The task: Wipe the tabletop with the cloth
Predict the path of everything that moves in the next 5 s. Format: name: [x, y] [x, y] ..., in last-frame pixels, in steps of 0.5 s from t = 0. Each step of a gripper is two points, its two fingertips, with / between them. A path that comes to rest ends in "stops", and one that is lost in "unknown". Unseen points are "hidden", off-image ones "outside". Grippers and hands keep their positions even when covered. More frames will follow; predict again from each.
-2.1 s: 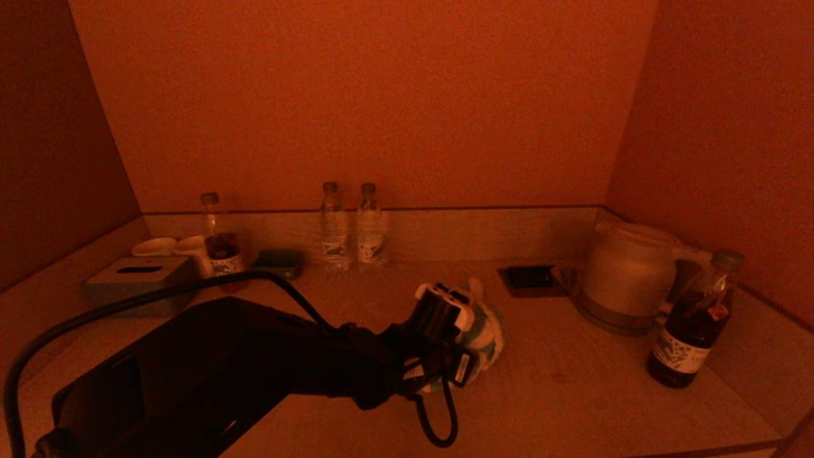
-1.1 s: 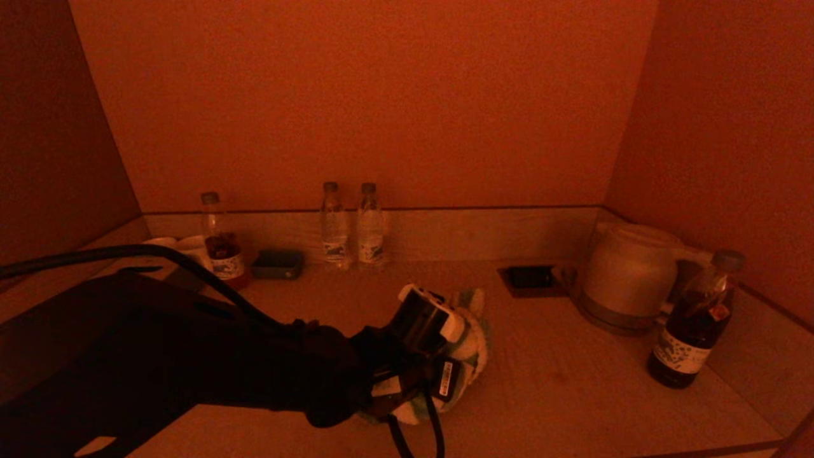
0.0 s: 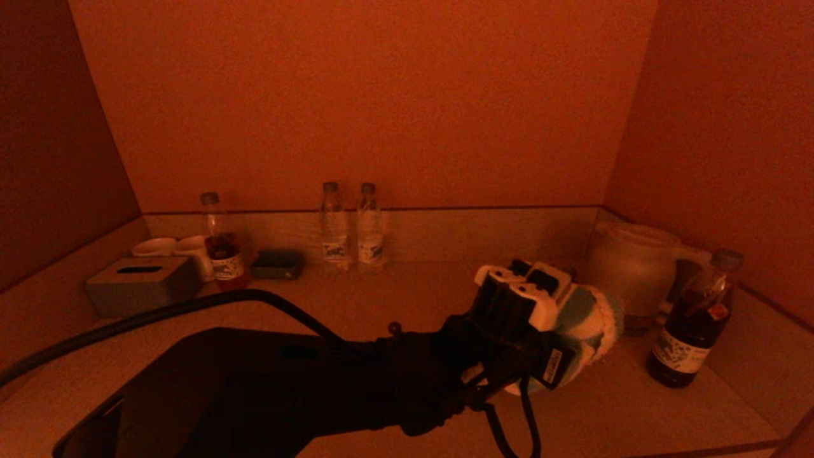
green and white striped cloth: [563, 333] [571, 357] [567, 362] [562, 366] [560, 368] [544, 362] [511, 352] [475, 341] [440, 331] [401, 329] [366, 331]
robot's left gripper: [550, 295]/[556, 298] [553, 319]/[558, 323] [550, 324]/[555, 327] [543, 334]/[547, 337] [539, 339]/[543, 342] [522, 338]/[526, 342] [491, 330]/[495, 333] [457, 320]/[461, 323] [423, 311]/[427, 314] [380, 309]/[383, 311] [342, 320]/[347, 322]

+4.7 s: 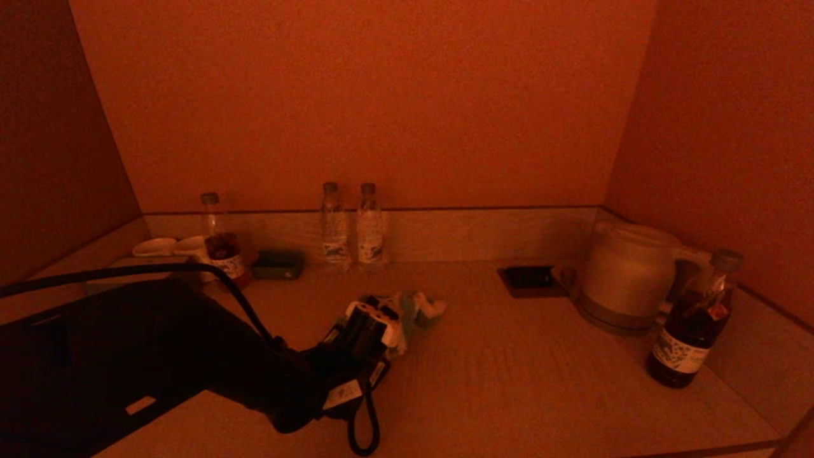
green and white striped cloth: [387, 329] [355, 331] [324, 333] [294, 336] [266, 336] [240, 315] [218, 257] [193, 231] [120, 255] [70, 272] [53, 291]
robot's left gripper: [367, 314]/[370, 316] [331, 323]/[335, 325] [302, 321]/[306, 323] [286, 328]/[291, 330] [247, 319]/[252, 320] [235, 297]/[240, 298] [232, 216]/[238, 216] [213, 181]/[220, 181] [145, 206]/[153, 205] [82, 225]/[90, 223] [72, 249]/[80, 247]

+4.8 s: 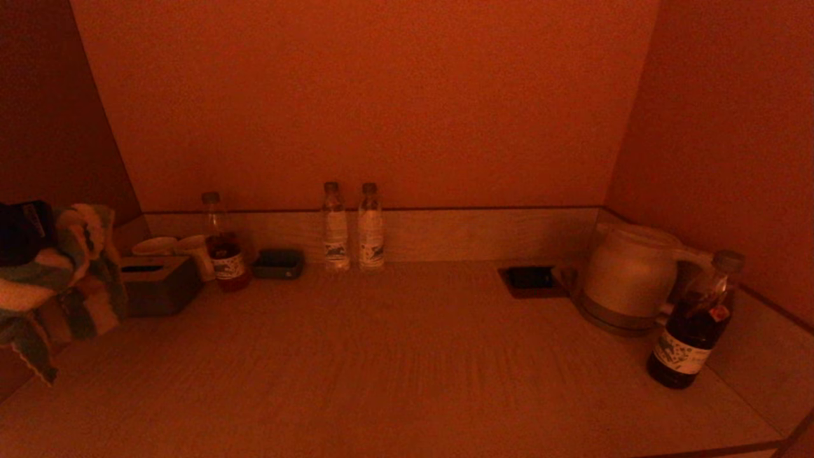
green and white striped cloth: [53, 282] [52, 304] [52, 326] [50, 342] [49, 347] [49, 354] [56, 362] [63, 364] stops
robot's left gripper: [70, 237]/[78, 235] [83, 257]/[90, 255] [77, 280]/[84, 277] [68, 304]/[75, 301] [75, 315]/[82, 312] [71, 324]/[91, 316] [51, 328]/[105, 304] [8, 272]/[81, 240] outside/[60, 230] outside/[35, 210] outside

